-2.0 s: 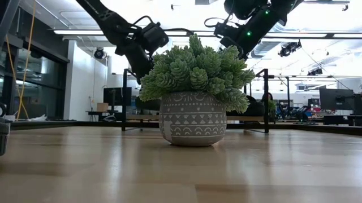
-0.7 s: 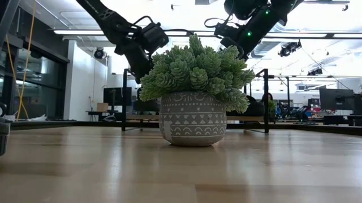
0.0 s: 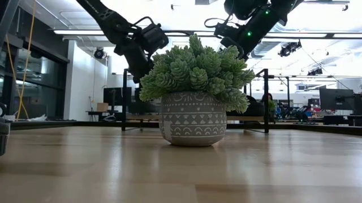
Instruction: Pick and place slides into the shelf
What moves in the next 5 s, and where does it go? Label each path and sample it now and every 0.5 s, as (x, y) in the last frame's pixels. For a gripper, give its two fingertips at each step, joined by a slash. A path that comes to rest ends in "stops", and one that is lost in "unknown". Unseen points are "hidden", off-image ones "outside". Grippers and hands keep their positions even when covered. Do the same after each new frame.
robot's left gripper: (154, 91)/(154, 96) (153, 93)/(153, 99) (154, 91)/(154, 98) (153, 94)/(153, 101) (153, 91)/(153, 97) (161, 76)/(161, 83) (154, 65)/(154, 72) (143, 46)/(142, 53) (127, 29)/(123, 35) (110, 14)/(102, 15) (86, 3)/outside
robot's right gripper: (213, 76)/(216, 77) (213, 76)/(216, 77) (214, 77)/(217, 77) (214, 77)/(217, 77) (214, 77)/(217, 77) (214, 77)/(217, 77) (211, 74)/(214, 75) (200, 57)/(203, 61) (193, 41)/(196, 47) (192, 36)/(194, 43) (193, 27)/(195, 35)

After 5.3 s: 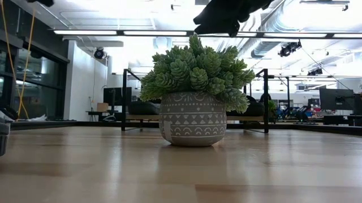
robot's left gripper: (58, 3)/outside (12, 10)/outside (7, 11)/outside outside outside outside outside outside outside outside outside

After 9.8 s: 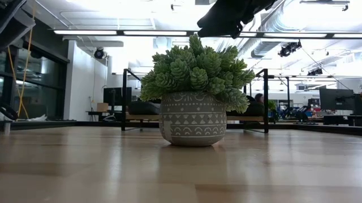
black slide sandal: hidden hidden hidden (8, 73) (50, 53) (91, 33) (119, 21) (127, 18) (138, 17) (145, 18) (144, 20)
robot's left gripper: outside outside outside (5, 53)/(5, 53) (61, 9)/(61, 9) (111, 23)/(111, 23) (132, 27)/(132, 27) (137, 27)/(137, 27) (147, 28)/(147, 28) stops
robot's right gripper: (198, 26)/(198, 34) (199, 26)/(198, 33) (200, 17)/(197, 21) (200, 13)/(197, 17) (196, 8)/(193, 11) (194, 5)/(192, 7) outside outside outside outside outside

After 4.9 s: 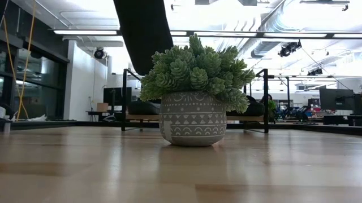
black slide sandal: (143, 20) (147, 21) (151, 21) (152, 21) (153, 21) (150, 23) (152, 27) (150, 35) (159, 40) (166, 52) (170, 61)
robot's left gripper: (149, 28)/(149, 28) (150, 28)/(150, 28) (159, 24)/(159, 24) (161, 23)/(161, 23) (161, 23)/(161, 23) (157, 25)/(157, 24) (150, 10)/(152, 8) outside outside (120, 6)/outside (115, 8)/outside
robot's right gripper: outside outside outside outside outside outside outside (148, 12)/(148, 13) (160, 7)/(160, 9) (166, 33)/(166, 32) (173, 48)/(173, 47)

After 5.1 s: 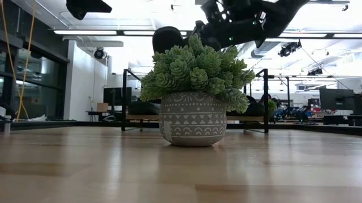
black slide sandal: (171, 62) (175, 69) hidden hidden hidden hidden hidden hidden hidden hidden hidden
robot's right gripper: (174, 49)/(174, 47) (179, 57)/(179, 55) (178, 70)/(178, 68) (178, 78)/(178, 77) (179, 87)/(179, 86) (180, 88)/(180, 87) (182, 90)/(181, 89) (182, 92)/(182, 90) (183, 95)/(183, 94) (184, 96)/(185, 97) (186, 98)/(187, 101)

